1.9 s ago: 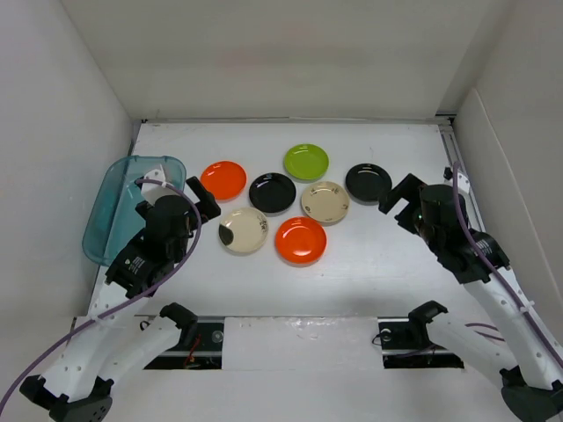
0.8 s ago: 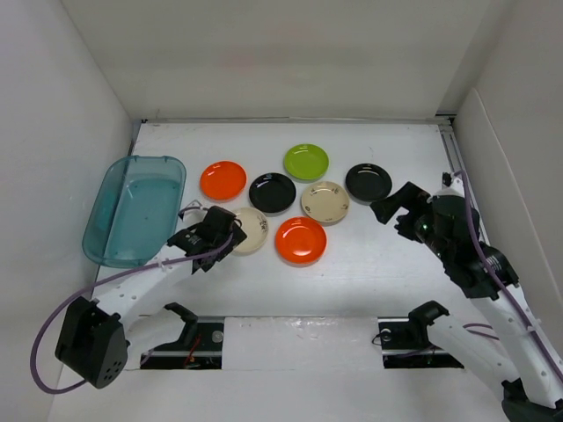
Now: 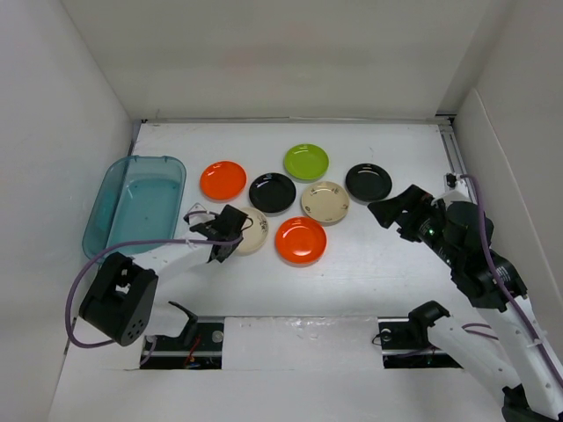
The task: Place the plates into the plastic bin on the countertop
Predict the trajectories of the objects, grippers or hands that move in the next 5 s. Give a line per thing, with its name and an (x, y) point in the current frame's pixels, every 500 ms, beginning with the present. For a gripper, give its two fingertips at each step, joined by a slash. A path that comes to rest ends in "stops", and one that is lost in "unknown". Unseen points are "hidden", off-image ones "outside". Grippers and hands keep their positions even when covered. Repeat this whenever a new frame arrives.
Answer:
cream plate with dark patch: (243, 230) (242, 229) (195, 197) (160, 178) (156, 192) (156, 199) stops
orange plate: (300, 240) (300, 240) (300, 240) (300, 240) (300, 240) (300, 240) (300, 240) (300, 240) (301, 236) (197, 169) (163, 180)
robot's left gripper: (224, 249)/(232, 241) (226, 245)/(228, 243) (201, 183)/(202, 181) (139, 191)/(140, 190) (140, 203)/(145, 191) (167, 161)/(190, 135) (262, 228)/(291, 220) (269, 240)/(292, 234) (279, 235)/(281, 235) (192, 170)/(193, 169) (134, 192)/(135, 190)
robot's right gripper: (371, 204)/(394, 214) (371, 204)/(394, 214) (371, 203)/(394, 213) (368, 201)/(390, 209) (363, 203)/(384, 210) (362, 204)/(382, 210) (374, 202)/(395, 206) (376, 205)/(396, 209) (378, 204)/(399, 209) (376, 204)/(397, 209) (370, 205)/(392, 209)

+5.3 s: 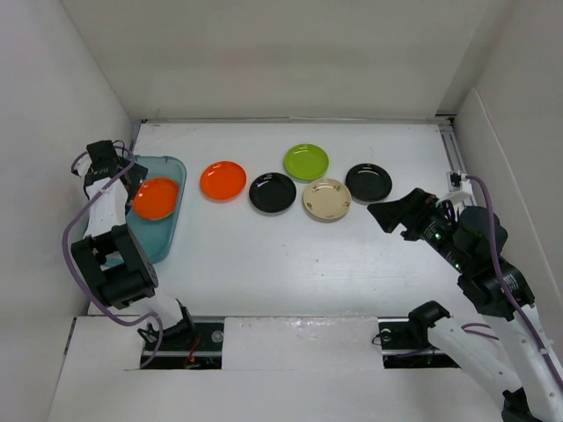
beige floral plate: (326, 199) (326, 199) (326, 199) (326, 199) (326, 199) (295, 177) (241, 139) (192, 157) (155, 188) (155, 196) (155, 196)
robot's left gripper: (128, 205)/(141, 179) (191, 155)/(217, 135) (295, 210)/(322, 201) (301, 216)/(323, 205) (309, 213)/(318, 207) (313, 209)/(315, 208) (259, 152)/(260, 151) (134, 188)/(135, 187) (133, 205)/(141, 187) (196, 170)/(218, 149) (244, 215)/(266, 198)
robot's right gripper: (370, 205)/(392, 209) (371, 203)/(393, 208) (372, 202)/(395, 208) (375, 203)/(398, 209) (375, 203)/(398, 209) (376, 203)/(398, 208) (377, 203)/(398, 208) (367, 200)/(388, 204) (365, 201)/(386, 205) (364, 201)/(385, 204) (359, 203)/(380, 208)

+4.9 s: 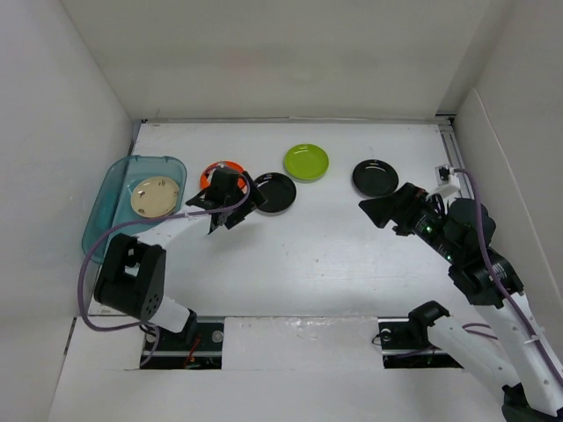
black plate: (272, 193) (272, 193) (275, 191) (244, 156) (172, 182) (155, 194) stops
green plate: (306, 162) (306, 162) (306, 162) (306, 162) (306, 162) (306, 162) (306, 162) (306, 162) (307, 161) (277, 163) (154, 187)
robot's left gripper: (243, 216)/(266, 199) (250, 208)/(265, 195) (258, 202)/(259, 201) (230, 170)/(231, 169) (139, 204)/(140, 203) (133, 212)/(143, 181) (260, 166)/(284, 152) (277, 171)/(299, 159) (290, 167)/(292, 165) (257, 153)/(258, 152) (135, 197)/(136, 195)
robot's right gripper: (361, 202)/(382, 206) (357, 203)/(377, 208) (353, 205)/(374, 211) (353, 205)/(373, 211) (353, 208)/(373, 211) (355, 209)/(375, 212) (355, 206)/(375, 210) (358, 210)/(379, 214) (361, 210)/(381, 213) (357, 208)/(377, 212) (346, 206)/(365, 209)

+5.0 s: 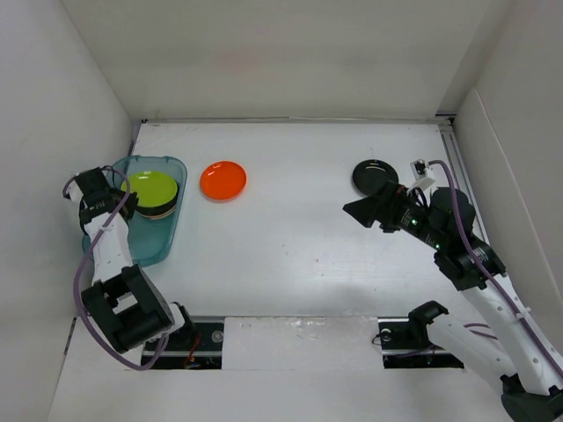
black plate: (375, 178) (375, 178) (375, 178) (375, 178) (375, 178) (376, 178) (305, 142) (158, 182) (154, 197) stops
robot's left gripper: (134, 202)/(135, 201) (131, 222)/(140, 194) (226, 160)/(252, 146) (336, 185)/(360, 179) (350, 183)/(368, 174) (355, 179)/(356, 179) (278, 139)/(279, 138) (140, 198)/(140, 197) (135, 219)/(144, 192) (165, 188)/(191, 167) (169, 202)/(197, 184)
robot's right gripper: (345, 206)/(364, 208) (344, 204)/(363, 206) (351, 197)/(371, 203) (406, 187)/(424, 202) (410, 199)/(428, 214) (409, 202)/(428, 216) (405, 207)/(424, 219) (361, 199)/(380, 210) (322, 198)/(340, 204) (261, 192)/(278, 200) (240, 182)/(246, 188)

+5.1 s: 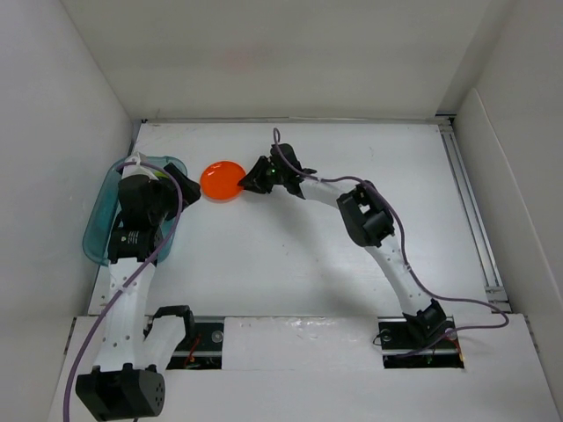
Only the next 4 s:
orange plate: (223, 180) (242, 182) (237, 189) (228, 200) (178, 182) (146, 193) (152, 191) stops
robot's left gripper: (170, 202)/(197, 184) (197, 205)/(224, 193) (210, 205)/(219, 201) (207, 204)/(208, 203) (147, 189)/(148, 187) (126, 211)/(126, 209) (125, 201)/(133, 179) (153, 180)/(179, 158) (135, 219)/(168, 201)
robot's right gripper: (240, 184)/(243, 187) (261, 191)/(261, 191) (259, 207)/(259, 207) (249, 207)/(263, 215) (267, 226)/(282, 234) (271, 233)/(286, 240) (272, 231)/(286, 238) (287, 215)/(308, 215) (400, 206)/(422, 207)

